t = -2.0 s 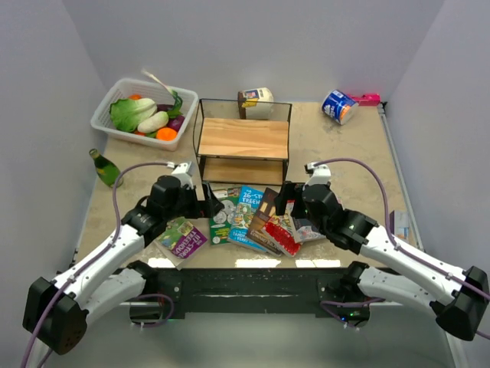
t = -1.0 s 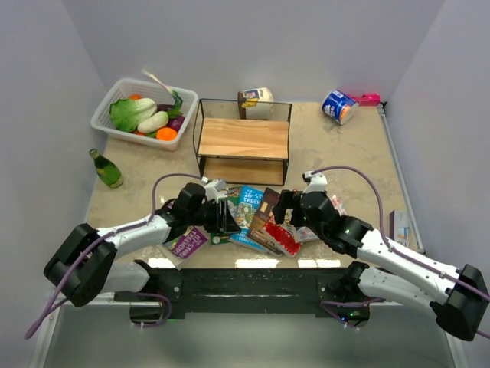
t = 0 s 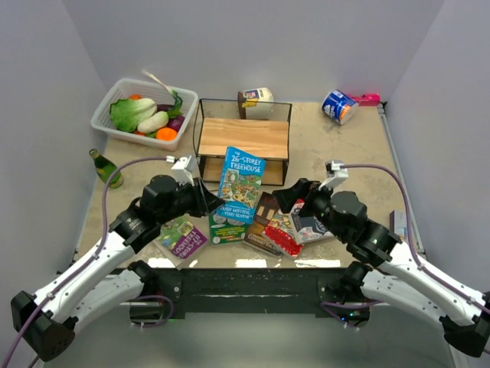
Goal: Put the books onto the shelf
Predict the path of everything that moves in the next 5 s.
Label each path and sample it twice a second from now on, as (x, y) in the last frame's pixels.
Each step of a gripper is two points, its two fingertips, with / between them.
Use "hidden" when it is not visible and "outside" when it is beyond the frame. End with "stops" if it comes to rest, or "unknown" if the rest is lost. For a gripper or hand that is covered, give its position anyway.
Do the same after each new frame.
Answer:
blue Treehouse book: (241, 185) (247, 159) (252, 150) (252, 149) (258, 154) (260, 162) (253, 165) (247, 169) (246, 148) (237, 128) (220, 115)
robot's left gripper: (219, 200)/(223, 200) (220, 171)/(223, 171) (227, 172)/(229, 173) (229, 171)/(231, 172) (231, 174)/(233, 175) (214, 144)/(224, 149) (227, 148)/(229, 165) (233, 159)/(233, 165) (233, 144)/(235, 147) (216, 112)/(222, 113) (208, 116)/(215, 116)
robot's right gripper: (274, 191)/(296, 190) (263, 188)/(275, 184) (259, 178)/(269, 173) (260, 166)/(265, 161) (250, 171)/(248, 168) (254, 180)/(253, 177) (250, 183)/(249, 180) (247, 189)/(245, 186) (251, 165)/(263, 152) (283, 124)/(308, 131) (283, 127)/(308, 135)

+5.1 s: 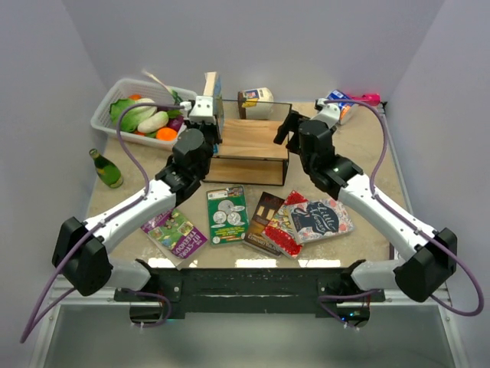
blue Treehouse book: (214, 112) (210, 112) stops
floral Little Women book: (319, 220) (319, 220) (319, 220) (319, 220) (319, 220) (319, 220) (319, 220) (319, 220) (319, 219) (315, 211) (309, 202)
red Treehouse book: (293, 225) (293, 225) (293, 225) (293, 225) (293, 225) (293, 225) (293, 225) (293, 225) (293, 224) (291, 219) (288, 214)
robot's left gripper: (208, 114)/(214, 114) (206, 114)/(213, 115) (199, 111)/(206, 111) (190, 111)/(210, 111) (172, 112)/(196, 110) (160, 124)/(185, 120) (198, 191)/(212, 190) (226, 224)/(238, 223) (240, 229)/(252, 228) (253, 232)/(260, 231) (255, 238)/(255, 238)
robot's right gripper: (281, 127)/(305, 136) (277, 132)/(297, 138) (279, 132)/(296, 137) (277, 131)/(298, 137) (277, 129)/(304, 137) (286, 127)/(313, 136) (268, 191)/(287, 189) (284, 206)/(305, 212) (285, 214)/(305, 223) (265, 200)/(284, 206) (262, 201)/(280, 206)

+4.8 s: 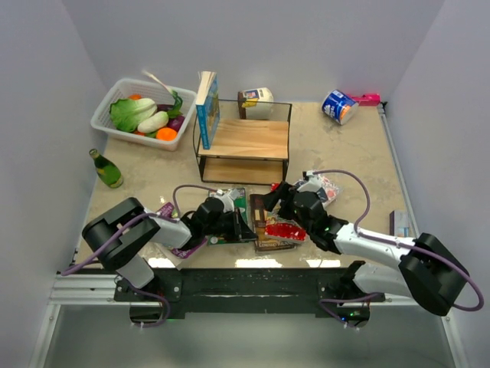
brown Edward Tulane book: (272, 222) (263, 211) (255, 179) (248, 147) (241, 119) (239, 118) (237, 117) (234, 119) (231, 118) (232, 115) (229, 114)
robot's left gripper: (257, 238)/(257, 238) (250, 228)/(250, 229) (236, 197)/(237, 197) (225, 178)/(225, 178) (223, 141)/(223, 141) (228, 143)/(228, 144) (227, 144)/(228, 144) (227, 147)/(227, 147) (225, 146)/(226, 146) (222, 144)/(224, 144) (221, 143)/(223, 143)
robot's right gripper: (261, 200)/(279, 205) (276, 209)/(296, 214) (268, 209)/(283, 210) (273, 184)/(284, 177) (276, 140)/(302, 145) (280, 137)/(308, 144) (283, 129)/(311, 137) (279, 129)/(306, 138) (287, 130)/(292, 132) (287, 132)/(287, 132) (286, 133)/(286, 133)

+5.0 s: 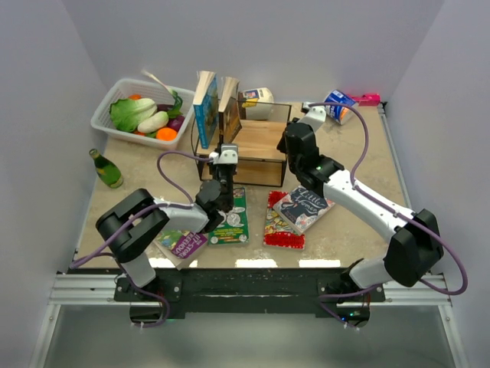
brown Edward Tulane book: (229, 114) (230, 114) (230, 114) (230, 114) (229, 114) (229, 114) (229, 114) (228, 114) (220, 112) (213, 110) (212, 111)
robot's left gripper: (221, 143)/(222, 143) (221, 142)/(222, 142) (223, 142)/(226, 142) (212, 144)/(226, 144) (192, 146)/(212, 143) (238, 153)/(238, 153) (263, 140)/(263, 140) (246, 124)/(246, 124) (230, 125)/(230, 125) (221, 126)/(221, 126) (217, 126)/(217, 126)

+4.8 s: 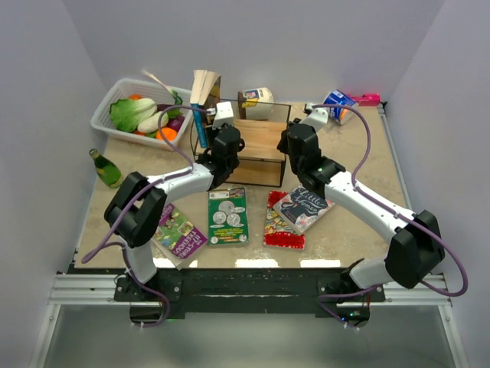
floral Little Women book: (305, 205) (305, 205) (305, 205) (305, 205) (305, 205) (305, 205) (305, 205) (305, 203) (305, 200) (291, 206) (282, 210)
robot's left gripper: (217, 125)/(217, 125) (218, 123)/(219, 123) (229, 125)/(230, 125) (234, 126)/(235, 126) (243, 150)/(245, 150) (245, 225)/(248, 226) (247, 221)/(249, 222) (247, 224)/(249, 225) (247, 226)/(249, 227) (237, 216)/(243, 218) (217, 201)/(232, 205)
robot's right gripper: (284, 133)/(284, 133) (284, 133)/(284, 133) (274, 138)/(288, 142) (275, 135)/(298, 142) (300, 149)/(316, 155) (293, 203)/(314, 215) (298, 219)/(311, 238) (297, 216)/(306, 235) (305, 217)/(306, 220) (304, 208)/(306, 209) (296, 198)/(296, 198)

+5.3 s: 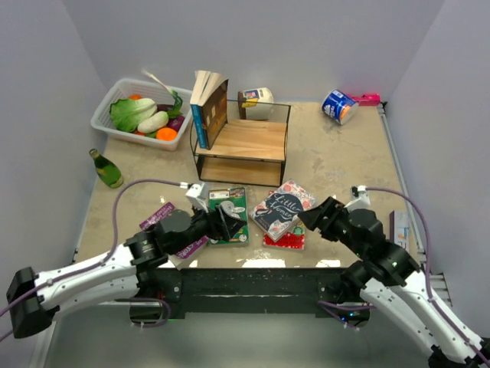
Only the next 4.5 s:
floral Little Women book: (283, 210) (283, 210) (284, 210) (285, 210) (291, 206) (281, 206) (273, 209) (272, 221) (272, 223) (264, 185)
robot's left gripper: (231, 217)/(245, 221) (243, 220)/(259, 225) (248, 218)/(263, 224) (248, 222)/(264, 227) (249, 220)/(264, 226) (230, 197)/(247, 204) (230, 200)/(238, 214) (242, 200)/(247, 216) (255, 205)/(255, 210) (248, 187)/(251, 192)
robot's right gripper: (299, 213)/(314, 220) (302, 210)/(319, 224) (304, 199)/(317, 215) (300, 197)/(305, 205) (311, 189)/(314, 192) (302, 172)/(306, 173) (279, 176)/(281, 175) (278, 187)/(278, 185) (275, 193)/(275, 191) (286, 159)/(298, 153)

